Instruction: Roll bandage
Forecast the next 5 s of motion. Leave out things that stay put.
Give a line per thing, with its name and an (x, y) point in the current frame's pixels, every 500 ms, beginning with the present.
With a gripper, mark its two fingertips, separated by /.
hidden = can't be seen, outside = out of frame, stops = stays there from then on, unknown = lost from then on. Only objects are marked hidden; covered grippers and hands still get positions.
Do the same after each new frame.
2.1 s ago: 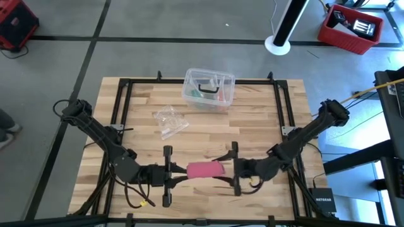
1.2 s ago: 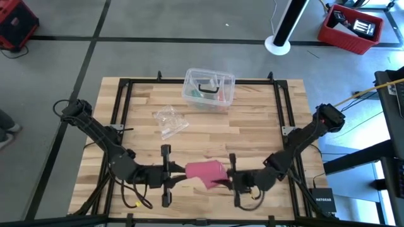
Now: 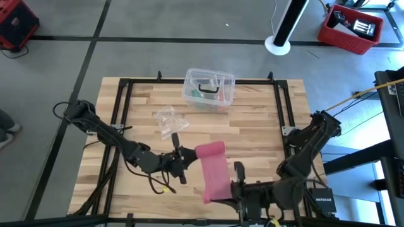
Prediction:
pink bandage roll: (214, 166) (206, 163) (205, 162) (207, 164) (209, 172) (210, 180) (208, 177) (208, 177) (206, 178) (205, 181) (205, 183)
robot's left gripper: (204, 150)/(204, 151) (205, 165)/(205, 166) (197, 178)/(197, 179) (199, 180)/(199, 181) (202, 184)/(202, 185) (203, 184)/(203, 185) (199, 182)/(199, 183) (199, 181)/(199, 182) (199, 182)/(199, 183) (196, 187)/(196, 188) (196, 187)/(196, 188)
robot's right gripper: (211, 201)/(211, 200) (195, 158)/(195, 158) (194, 140)/(194, 140) (198, 149)/(200, 139) (199, 160)/(204, 148) (203, 159)/(206, 146) (235, 177)/(237, 160) (226, 170)/(231, 157) (222, 176)/(222, 163) (215, 180)/(214, 169) (214, 184)/(213, 173)

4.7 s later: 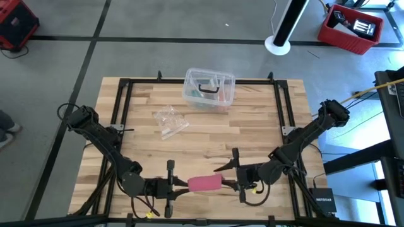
pink bandage roll: (205, 183) (205, 183) (207, 192) (211, 185) (213, 181) (208, 189) (202, 198) (198, 192) (201, 174) (205, 167) (206, 168)
robot's left gripper: (196, 187)/(196, 188) (196, 188)/(196, 189) (195, 202)/(195, 203) (202, 197)/(201, 198) (208, 175)/(208, 176) (200, 200)/(200, 201) (189, 217)/(188, 218) (184, 204)/(184, 205) (193, 172)/(194, 173) (198, 164)/(198, 165) (199, 166)/(199, 167)
robot's right gripper: (215, 181)/(214, 171) (213, 181)/(212, 173) (210, 172)/(210, 172) (209, 175)/(209, 174) (212, 203)/(212, 203) (202, 177)/(202, 176) (202, 160)/(202, 160) (203, 168)/(203, 168) (207, 176)/(207, 176) (209, 181)/(209, 181) (208, 184)/(208, 184)

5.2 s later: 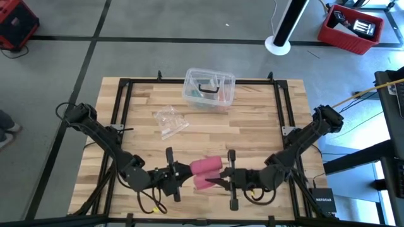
robot's left gripper: (200, 167)/(200, 168) (200, 169)/(200, 170) (200, 169)/(200, 170) (200, 169)/(200, 170) (200, 168)/(201, 169) (203, 172)/(203, 173) (204, 177)/(204, 178) (201, 177)/(202, 178) (197, 182)/(197, 187) (200, 175)/(201, 179) (199, 175)/(200, 179)
robot's right gripper: (206, 181)/(206, 181) (204, 179)/(204, 179) (204, 179)/(204, 170) (196, 175)/(196, 164) (197, 162)/(200, 152) (200, 165)/(204, 156) (200, 171)/(204, 163) (199, 173)/(203, 166) (198, 174)/(202, 166) (198, 174)/(202, 166) (195, 179)/(198, 171)

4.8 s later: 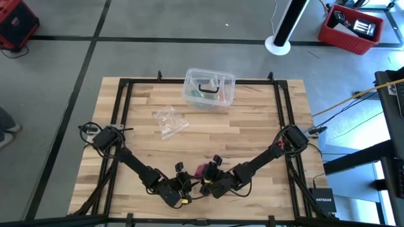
pink bandage roll: (204, 170) (203, 169) (202, 173) (201, 174) (201, 173) (200, 169) (199, 163) (199, 163) (200, 166) (201, 169) (203, 172)
robot's left gripper: (199, 176)/(200, 179) (199, 175)/(200, 178) (199, 183)/(199, 186) (191, 196)/(191, 199) (200, 182)/(201, 185) (197, 179)/(198, 182) (197, 183)/(198, 186) (194, 165)/(194, 168) (198, 167)/(199, 170) (198, 167)/(199, 171) (197, 170)/(198, 174)
robot's right gripper: (196, 176)/(199, 168) (195, 183)/(197, 174) (199, 182)/(201, 173) (200, 179)/(202, 170) (197, 176)/(199, 167) (200, 178)/(201, 169) (209, 172)/(210, 163) (206, 172)/(205, 164) (208, 181)/(207, 172) (210, 191)/(208, 182) (219, 187)/(217, 178)

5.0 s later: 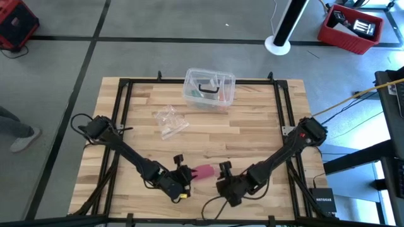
pink bandage roll: (203, 172) (203, 171) (203, 171) (203, 171) (201, 173) (201, 173) (201, 178) (202, 182) (204, 182) (204, 182) (200, 180)
robot's left gripper: (197, 170)/(198, 174) (185, 177)/(185, 180) (192, 179)/(193, 181) (196, 177)/(197, 180) (196, 176)/(197, 179) (198, 178)/(198, 178) (195, 185)/(195, 185) (195, 187)/(195, 187) stops
robot's right gripper: (219, 187)/(217, 178) (218, 181)/(217, 173) (215, 175)/(215, 167) (216, 176)/(216, 168) (212, 182)/(212, 174) (211, 182)/(211, 173) (222, 184)/(222, 176) (210, 178)/(209, 170) (208, 181)/(206, 174) (207, 180)/(206, 175) (211, 179)/(209, 174)

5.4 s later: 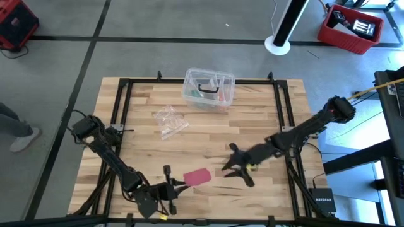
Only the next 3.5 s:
robot's right gripper: (224, 177)/(222, 171) (214, 186)/(212, 179) (217, 187)/(214, 180) (215, 187)/(212, 176) (215, 188)/(212, 179) (216, 188)/(214, 178) (211, 184)/(209, 174) (209, 180)/(209, 179)

